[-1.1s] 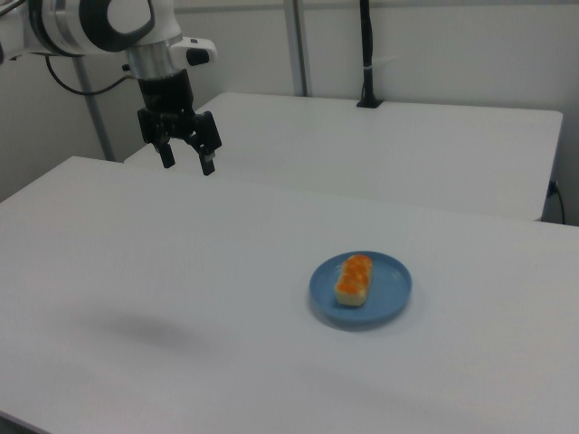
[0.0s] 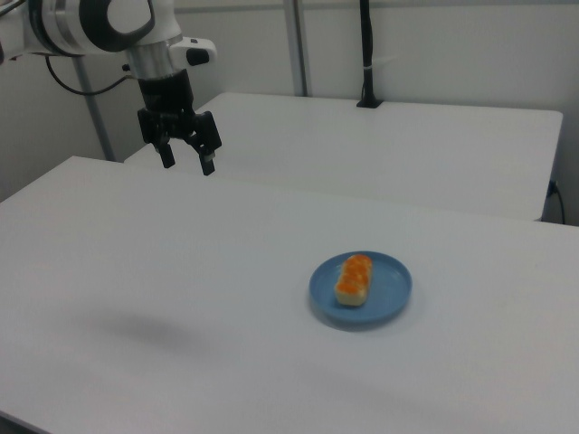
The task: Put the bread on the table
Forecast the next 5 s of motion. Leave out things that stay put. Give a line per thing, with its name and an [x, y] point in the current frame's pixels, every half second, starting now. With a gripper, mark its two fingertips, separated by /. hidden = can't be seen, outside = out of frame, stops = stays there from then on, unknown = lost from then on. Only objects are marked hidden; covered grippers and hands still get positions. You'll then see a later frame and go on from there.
orange-topped bread loaf: [354, 279] [354, 279] [354, 279] [354, 279] [354, 279] [354, 277] [353, 267] [353, 257] [326, 252] [281, 250] [255, 250]
gripper: [208, 173]/[172, 166] [209, 173]/[172, 167] [221, 176]/[181, 172] [280, 201]/[239, 196] [342, 252]/[302, 245] [369, 284]/[329, 277] [371, 291]/[341, 286] [371, 276]/[352, 273] [331, 242]/[312, 239] [264, 246]/[246, 243] [272, 252]/[241, 248]

